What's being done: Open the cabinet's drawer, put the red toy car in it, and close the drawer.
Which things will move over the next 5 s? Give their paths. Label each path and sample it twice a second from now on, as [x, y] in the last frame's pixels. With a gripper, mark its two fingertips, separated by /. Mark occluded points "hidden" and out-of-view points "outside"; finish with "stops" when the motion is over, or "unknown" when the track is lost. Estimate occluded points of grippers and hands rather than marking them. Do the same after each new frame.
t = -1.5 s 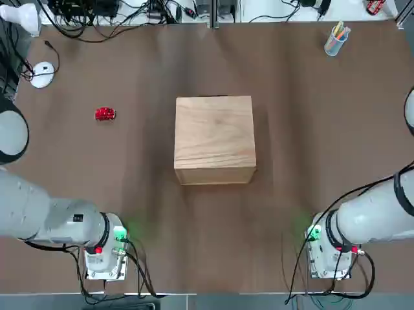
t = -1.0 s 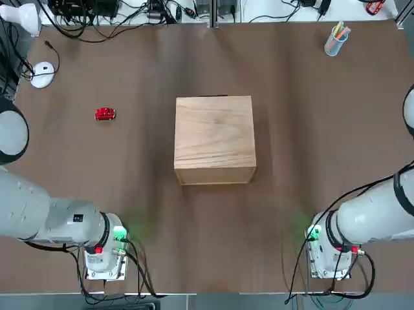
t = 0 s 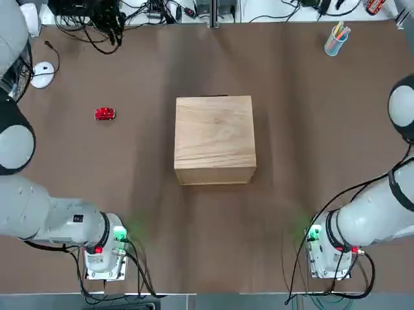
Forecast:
left gripper: [114, 45]/[120, 42] [142, 61]/[146, 58] [169, 78]/[173, 74] [184, 92]/[186, 88] [184, 99]/[187, 94] [184, 99]/[187, 94] [184, 98]/[187, 93] [183, 96]/[186, 92] [182, 96]/[185, 91] [182, 97]/[185, 93] [182, 99]/[185, 95]
right gripper: outside outside [241, 61]/[252, 65] [235, 67]/[245, 71] [226, 73]/[234, 84] [227, 77]/[234, 90] [224, 86]/[232, 96] [222, 92]/[230, 100] [220, 94]/[228, 101] stops

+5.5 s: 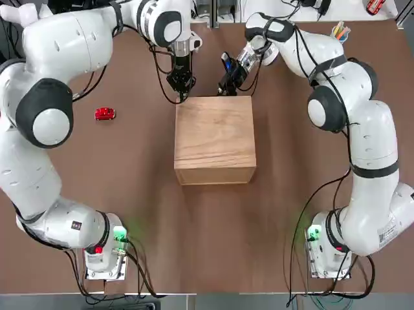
wooden drawer with black handle: [214, 132] [214, 132] [214, 132] [214, 132] [214, 129] [214, 122] [214, 113] [213, 110] stops
left gripper: [182, 101]/[184, 98] [182, 101]/[184, 98] [182, 101]/[184, 98] [182, 101]/[184, 98] [182, 101]/[184, 98] [182, 101]/[184, 98] [182, 101]/[184, 98] [181, 101]/[184, 97] [181, 101]/[184, 97] [181, 101]/[184, 97] [167, 87]/[172, 82]
right gripper: [218, 97]/[225, 102] [220, 96]/[225, 101] [221, 96]/[225, 100] [222, 96]/[224, 99] [222, 92]/[224, 95] [221, 85]/[224, 87] [220, 77]/[223, 79] [220, 73]/[223, 75] [220, 72]/[223, 75] [219, 71]/[223, 75] [225, 63]/[230, 69]

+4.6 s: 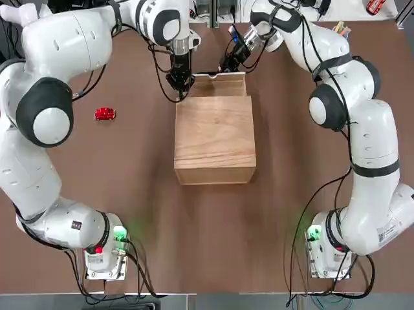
red toy car: [105, 114] [105, 114] [105, 114] [105, 114] [105, 114] [105, 114] [105, 114] [105, 114] [108, 107] [125, 86] [151, 59]
left gripper: [181, 101]/[184, 97] [164, 83]/[169, 79] [146, 65]/[154, 61] [124, 60]/[136, 52] [94, 72]/[115, 59] [92, 96]/[105, 79] [97, 113]/[105, 96] [101, 121]/[108, 107] [105, 113]/[110, 101] [122, 92]/[127, 80] [148, 65]/[153, 52]
right gripper: [219, 71]/[223, 75] [227, 61]/[232, 68] [234, 51]/[241, 60] [250, 43]/[259, 53] [279, 37]/[290, 45] [294, 29]/[307, 32] outside outside outside outside outside

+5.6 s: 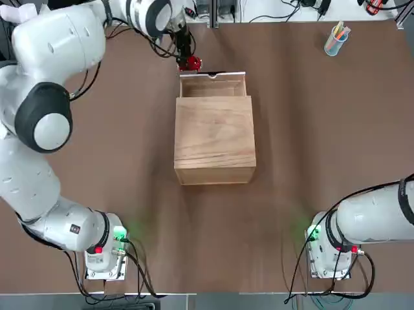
red toy car: [190, 64] [197, 76] [204, 89] [207, 94] [208, 94] [208, 94] [208, 94] [208, 94] [208, 94] [208, 95] hidden
left gripper: [185, 68]/[189, 59] [192, 80]/[196, 71] [200, 91]/[202, 84] [202, 95]/[205, 87] [198, 88]/[200, 78] [172, 61]/[177, 54] [131, 44]/[138, 46] [84, 31]/[92, 28] [69, 31]/[88, 32] outside outside
right gripper: outside outside [314, 29]/[332, 30] [299, 30]/[317, 32] [277, 31]/[293, 35] [262, 31]/[274, 38] [249, 43]/[255, 48] [237, 59]/[241, 62] [232, 68]/[235, 69] [230, 73]/[233, 74] [230, 78]/[233, 79]

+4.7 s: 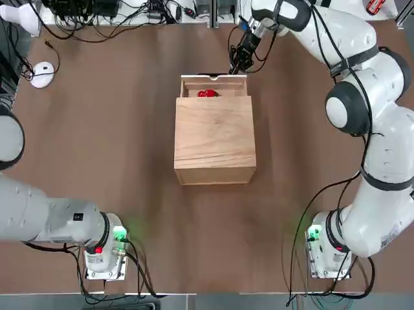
wooden drawer with black handle: [214, 110] [214, 118] [214, 124] [214, 130] stops
right gripper: [231, 74]/[234, 75] [230, 81]/[233, 82] [230, 87]/[233, 88] [230, 94]/[234, 95] [230, 92]/[235, 95] [230, 86]/[238, 90] [252, 52]/[264, 59] [283, 29]/[299, 34] outside outside outside

